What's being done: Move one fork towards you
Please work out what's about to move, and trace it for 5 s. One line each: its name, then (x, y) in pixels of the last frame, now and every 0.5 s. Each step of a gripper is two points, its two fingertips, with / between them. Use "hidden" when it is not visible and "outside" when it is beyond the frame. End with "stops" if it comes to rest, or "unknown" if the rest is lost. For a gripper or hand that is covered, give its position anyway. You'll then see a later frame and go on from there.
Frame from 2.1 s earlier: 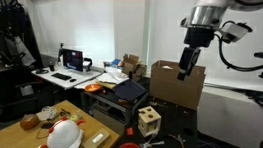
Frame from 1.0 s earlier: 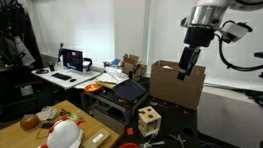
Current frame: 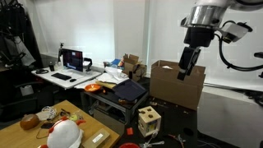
gripper: (185, 75)/(180, 79) (185, 75)/(180, 79) (185, 75)/(180, 79) (185, 76)/(178, 81) (181, 79)/(173, 85) (176, 84)/(167, 90) (175, 88)/(166, 94) (170, 99)/(162, 106) (167, 106)/(159, 112) (167, 115)/(159, 121) (167, 122)/(160, 129)

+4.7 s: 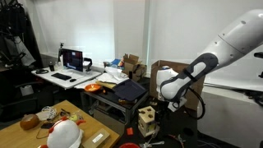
gripper: (167, 119)/(160, 125) (166, 123)/(159, 130) (160, 126)/(155, 133) (158, 130)/(153, 138) (153, 133)/(149, 140) (149, 135)/(145, 143) (151, 139)/(148, 146) (153, 139)/(151, 146) (154, 138)/(152, 146) (154, 140)/outside (155, 141)/outside

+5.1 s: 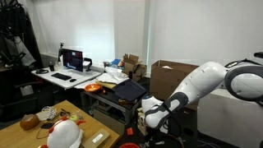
gripper: (155, 141)/outside (155, 141)/outside (155, 138)/(154, 145) (153, 138)/(153, 140) (154, 137)/(153, 143) (156, 137)/(153, 146) (155, 138)/(152, 146) (154, 138)/(151, 146) (153, 138)/outside (154, 140)/outside (158, 142)/outside

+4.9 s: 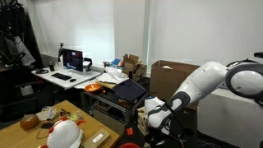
silver fork: (154, 145) (154, 145) (154, 145) (154, 145) (153, 144) (152, 142) (153, 137) (152, 129) (151, 127) (152, 126) (153, 126)
gripper: (157, 142)/outside (159, 141)/outside (159, 141)/outside (159, 141)/outside (159, 143)/outside (158, 146)/(158, 146) (158, 142)/(158, 142) (156, 133)/(156, 133) (153, 129)/(153, 129) (153, 133)/(153, 133) (155, 130)/(155, 130)

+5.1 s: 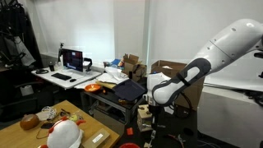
silver fork: (154, 126) (158, 123) (169, 126) (179, 128) (186, 130) (186, 135) (184, 141) (180, 144) (176, 146) stops
gripper: (155, 129)/(155, 129) (159, 127)/(159, 127) (170, 129)/(170, 129) (181, 132)/(181, 132) (188, 133)/(188, 133) (186, 138)/(186, 138) (184, 145)/(184, 145) (181, 146)/(181, 146) outside outside outside

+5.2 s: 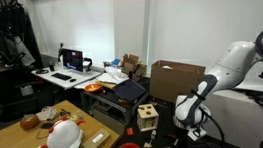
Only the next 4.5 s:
gripper: outside outside outside (178, 141)/(171, 146) (176, 129)/(169, 134) (171, 121)/(164, 127) (171, 116)/(164, 122) (174, 110)/(168, 116) (176, 105)/(171, 112) (177, 104)/(171, 111)

